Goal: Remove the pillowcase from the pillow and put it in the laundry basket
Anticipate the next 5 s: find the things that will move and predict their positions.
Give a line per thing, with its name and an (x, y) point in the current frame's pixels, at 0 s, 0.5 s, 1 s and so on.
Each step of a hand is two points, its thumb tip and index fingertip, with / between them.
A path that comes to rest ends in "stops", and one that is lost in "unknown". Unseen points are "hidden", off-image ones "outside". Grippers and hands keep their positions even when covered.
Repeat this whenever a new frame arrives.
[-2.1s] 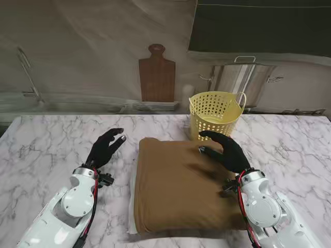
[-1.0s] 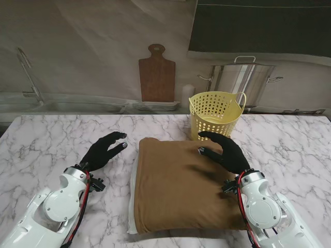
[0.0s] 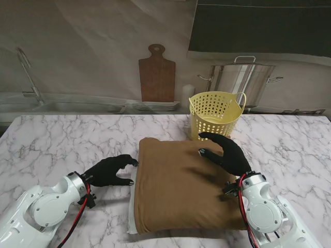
brown pillowcase: (189, 185) (191, 185) (192, 185) (194, 185) (196, 184) (194, 184) (193, 183) (193, 183) (195, 184) (197, 185) (198, 186)
left robot hand: (132, 183)/(137, 164) (138, 182)/(144, 163) (145, 181)/(151, 161) (152, 181)/(158, 159) (157, 183)/(163, 160) (150, 185)/(159, 164) (149, 183)/(157, 163) (152, 181)/(156, 162) (158, 179)/(161, 160) (163, 181)/(167, 162) (163, 187)/(170, 168)
right robot hand: (200, 151)/(199, 135) (199, 152)/(198, 135) (198, 152)/(197, 136) (197, 153)/(196, 136) (196, 156)/(195, 134) (191, 168)/(189, 137) (186, 178)/(178, 149) (185, 180)/(177, 152) (184, 181)/(176, 153) (184, 179)/(179, 158) (180, 180)/(174, 157)

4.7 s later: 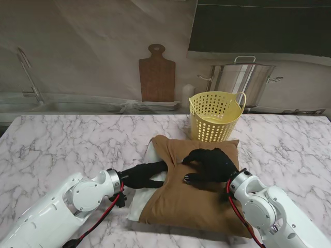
brown pillowcase: (198, 185) (198, 186) (197, 188) (204, 193) (208, 195) (205, 194) (202, 194) (201, 197) (202, 201) (200, 201) (197, 200)
white pillow: (190, 185) (190, 186) (190, 188) (192, 190) (194, 192) (194, 192) (193, 193) (193, 197) (192, 199) (191, 200) (189, 199)
left robot hand: (164, 184)/(170, 166) (161, 189)/(170, 170) (156, 193)/(171, 173) (159, 195)/(173, 178) (160, 196)/(173, 180) (157, 199)/(172, 181) (154, 203)/(170, 182) (152, 207)/(168, 186) (152, 209)/(168, 187) (149, 208)/(167, 185) (150, 191)/(164, 171)
right robot hand: (185, 178)/(183, 162) (177, 181)/(168, 152) (182, 177)/(181, 166) (201, 177)/(200, 168) (219, 177)/(218, 169) (208, 172)/(206, 163) (195, 164)/(193, 151) (183, 159)/(182, 140) (194, 160)/(191, 150) (199, 162)/(196, 155) (200, 162)/(196, 156)

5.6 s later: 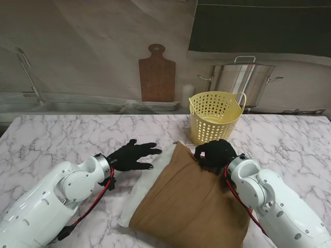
brown pillowcase: (194, 199) (194, 199) (194, 199) (194, 202) (195, 204) (191, 204) (189, 204) (191, 205) (191, 204) (187, 201) (187, 202)
white pillow: (187, 197) (187, 197) (187, 197) (186, 200) (186, 202) (184, 203) (182, 204) (182, 204) (182, 203) (179, 201) (180, 202)
left robot hand: (153, 167)/(161, 151) (156, 175)/(168, 154) (157, 180)/(172, 159) (154, 187)/(171, 169) (152, 192)/(169, 172) (146, 195)/(163, 175) (144, 197)/(160, 176) (146, 198)/(162, 177) (146, 197)/(162, 175) (142, 194)/(156, 171) (142, 193)/(157, 172)
right robot hand: (199, 162)/(195, 156) (199, 162)/(195, 156) (198, 162)/(195, 156) (201, 165)/(198, 158) (212, 169)/(209, 165) (201, 168)/(202, 152) (195, 170)/(198, 157) (206, 170)/(207, 163) (209, 168)/(210, 163) (200, 156)/(201, 150) (206, 156)/(203, 145)

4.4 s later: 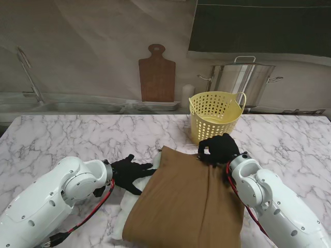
brown pillowcase: (187, 201) (187, 202) (187, 203) (197, 205) (199, 204) (198, 201) (198, 199) (199, 199) (200, 197) (205, 199) (209, 200)
white pillow: (179, 201) (179, 202) (180, 202) (186, 202) (187, 200) (188, 197) (188, 195) (189, 196) (191, 194) (194, 195) (196, 195)
left robot hand: (142, 194)/(156, 171) (142, 193)/(156, 173) (143, 192)/(159, 171) (150, 191)/(164, 172) (144, 183)/(155, 165) (150, 184)/(161, 167) (149, 193)/(166, 176) (151, 195)/(169, 178) (152, 191)/(169, 176) (154, 190)/(173, 178) (155, 189)/(176, 179)
right robot hand: (199, 157)/(200, 152) (209, 150)/(207, 140) (188, 194)/(182, 173) (206, 198)/(200, 188) (207, 193)/(203, 187) (206, 184)/(201, 178) (205, 178)/(201, 173) (205, 178)/(202, 172) (188, 203)/(183, 164) (204, 201)/(199, 178) (217, 199)/(212, 189)

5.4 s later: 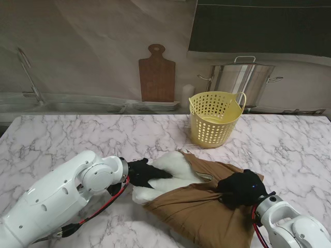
left robot hand: (154, 188)/(172, 177) (156, 187)/(171, 171) (163, 183)/(175, 165) (157, 197)/(172, 173) (158, 196)/(173, 172) (160, 195)/(175, 171) (161, 195)/(176, 173) (163, 194)/(178, 179) (168, 190)/(180, 179) (171, 189)/(181, 180) (170, 191)/(179, 181)
right robot hand: (219, 199)/(215, 190) (216, 197)/(211, 187) (214, 194)/(209, 184) (212, 192)/(207, 183) (211, 192)/(207, 183) (210, 192)/(206, 183) (208, 191)/(204, 181) (202, 189)/(198, 173) (187, 194)/(182, 172) (177, 193)/(180, 184) (191, 201)/(191, 189)

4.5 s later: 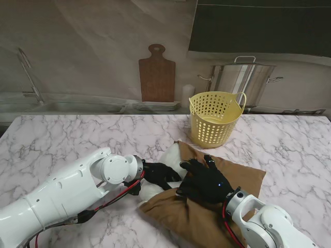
brown pillowcase: (206, 196) (209, 198) (212, 200) (215, 201) (218, 202) (216, 201) (216, 201) (212, 200) (208, 200) stops
white pillow: (198, 193) (199, 194) (199, 195) (201, 196) (202, 197) (199, 196) (197, 195) (194, 196) (190, 197) (187, 197) (186, 197)
left robot hand: (171, 189)/(181, 180) (170, 191)/(179, 181) (170, 194)/(177, 183) (168, 194)/(176, 184) (166, 195)/(174, 186) (148, 180)/(153, 170) (174, 171)/(181, 158) (177, 181)/(185, 167) (171, 194)/(180, 181) (166, 204)/(176, 191) (164, 205)/(175, 192)
right robot hand: (177, 193)/(180, 185) (192, 202)/(191, 189) (207, 210)/(202, 193) (218, 207)/(213, 192) (227, 205)/(223, 191) (216, 200)/(210, 189) (212, 197)/(205, 187) (211, 188)/(208, 173) (210, 177)/(213, 156) (213, 168)/(219, 144) (232, 168)/(236, 152)

